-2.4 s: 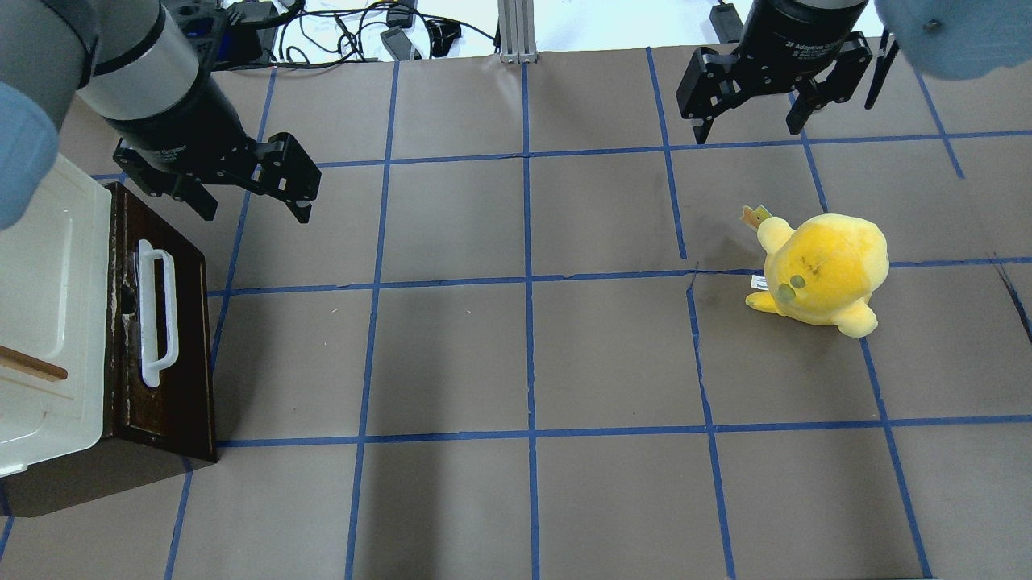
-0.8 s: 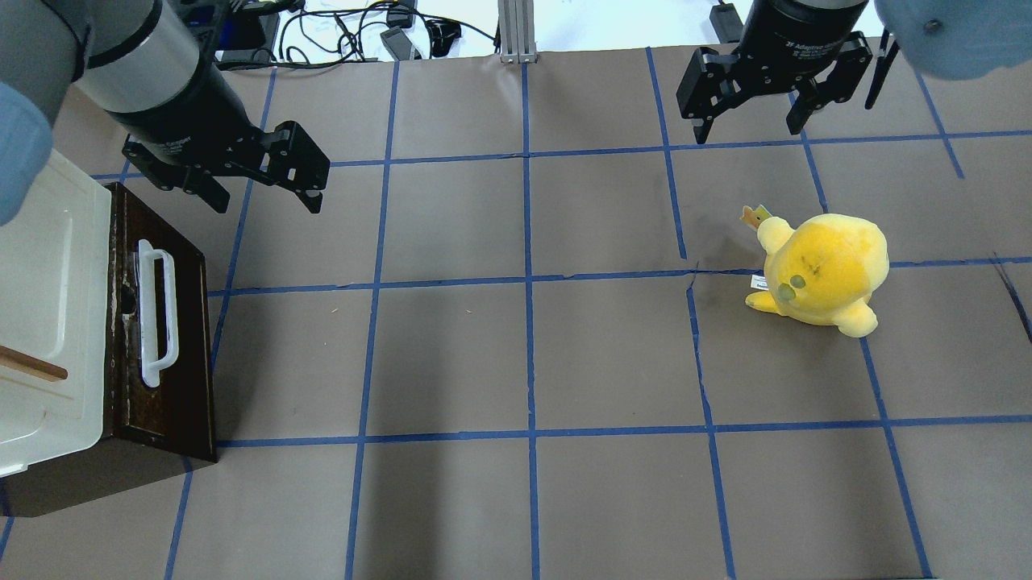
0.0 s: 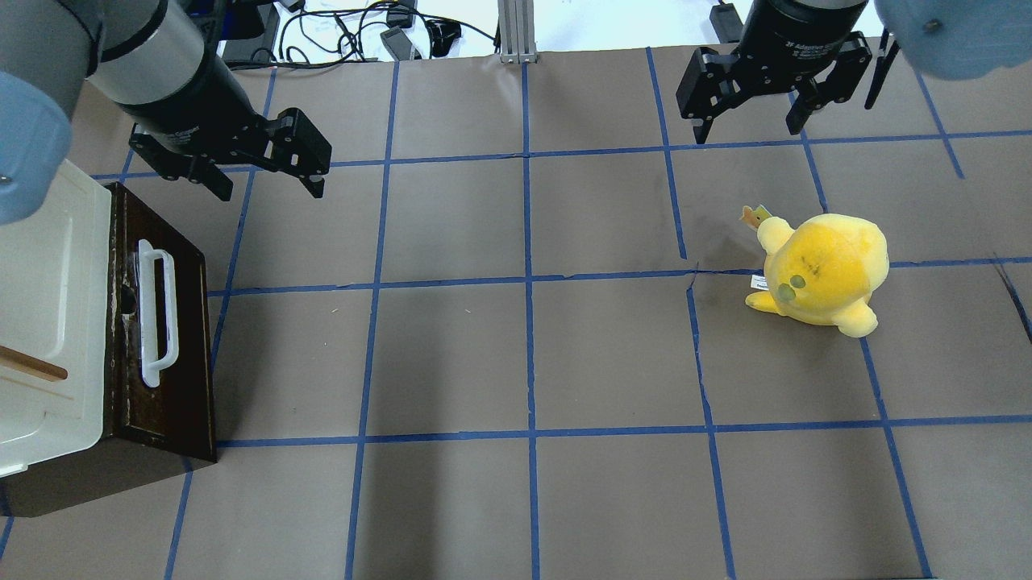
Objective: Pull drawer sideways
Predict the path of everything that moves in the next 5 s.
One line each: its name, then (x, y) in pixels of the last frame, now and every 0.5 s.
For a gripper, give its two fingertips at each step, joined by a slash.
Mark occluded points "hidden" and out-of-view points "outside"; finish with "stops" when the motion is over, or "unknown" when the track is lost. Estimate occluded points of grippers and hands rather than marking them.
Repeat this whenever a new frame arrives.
robot's left gripper: (235, 195)/(319, 191) (242, 219)/(322, 206) (248, 240)/(322, 227) (238, 269)/(309, 257) (229, 288)/(298, 280) (192, 272)/(262, 277) (170, 273)/(234, 280) (164, 276)/(219, 284) (155, 280)/(210, 286) stops

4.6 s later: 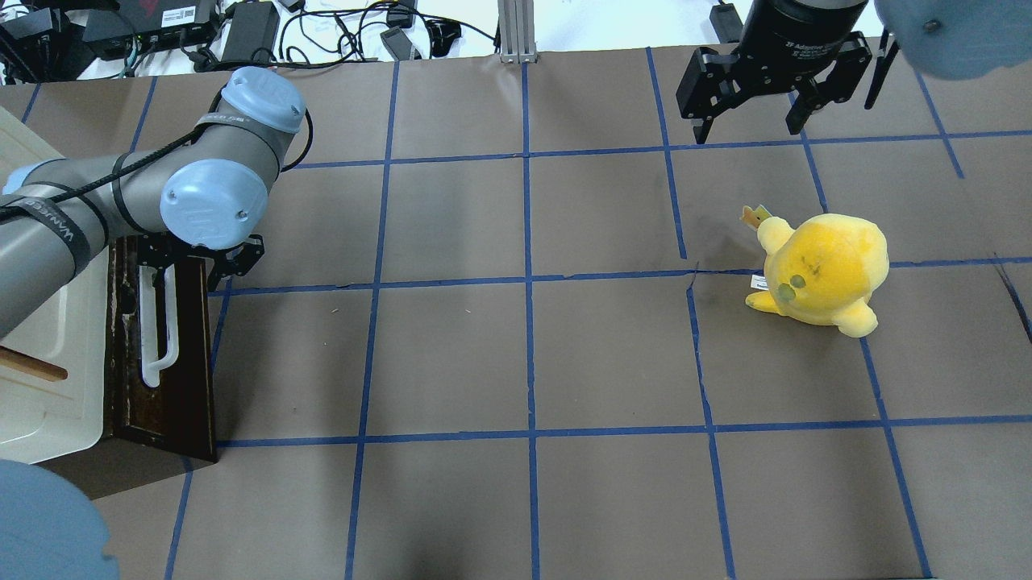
robot's left gripper: (158, 281)/(210, 286) (159, 286)/(208, 291) (155, 289)/(205, 293) (158, 290)/(203, 294) (161, 293)/(198, 296) (161, 295)/(194, 298) (160, 296)/(189, 299) (163, 298)/(184, 300) (165, 298)/(178, 300) stops

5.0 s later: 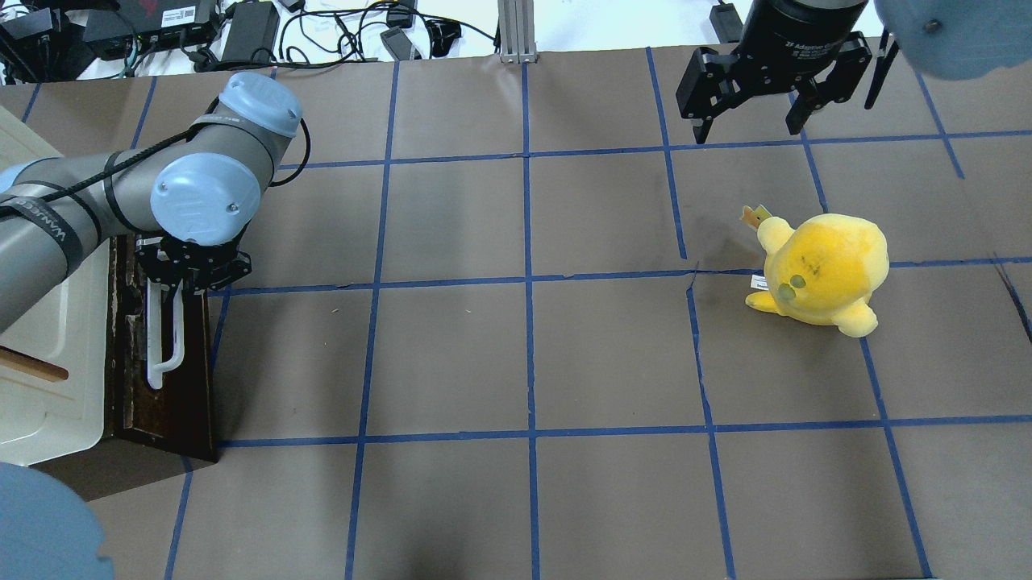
wooden drawer with white handle: (150, 321) (153, 319) (157, 318) (161, 318) (168, 316) (176, 314) (182, 312) (189, 310) (195, 309) stops
robot's left gripper: (171, 301)/(183, 302) (176, 298)/(188, 299) (184, 297)/(196, 298) (197, 291)/(209, 292) (209, 287)/(221, 288) (223, 284)/(235, 285) (234, 280)/(245, 281) (253, 273)/(265, 274) (265, 268)/(276, 269) (274, 264)/(287, 266) (265, 257)/(298, 260)

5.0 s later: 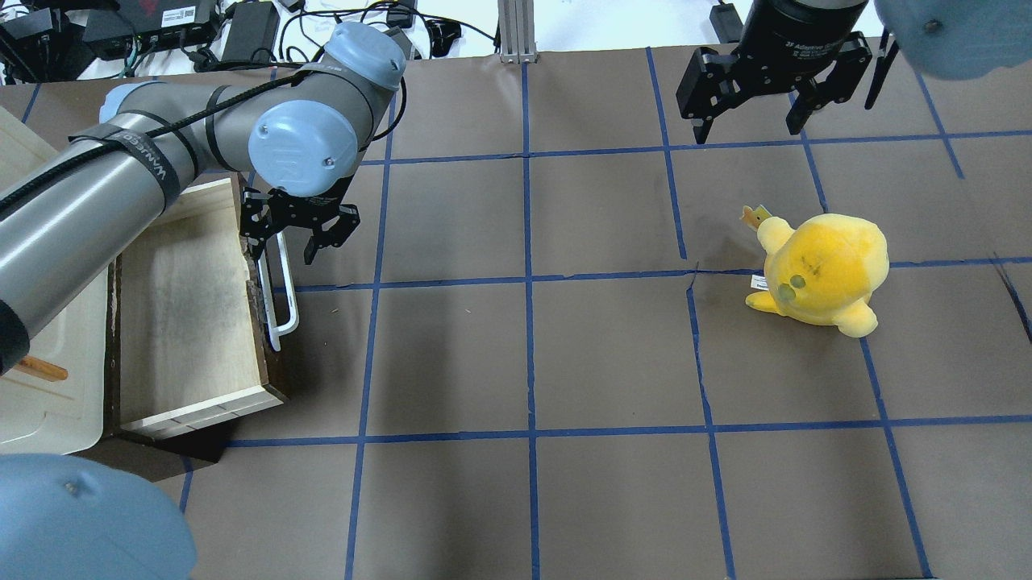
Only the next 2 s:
robot's left gripper: (263, 255)/(301, 259) (274, 203)/(347, 207) (302, 177)/(379, 171) (284, 160)/(362, 154) (253, 177)/(334, 173)

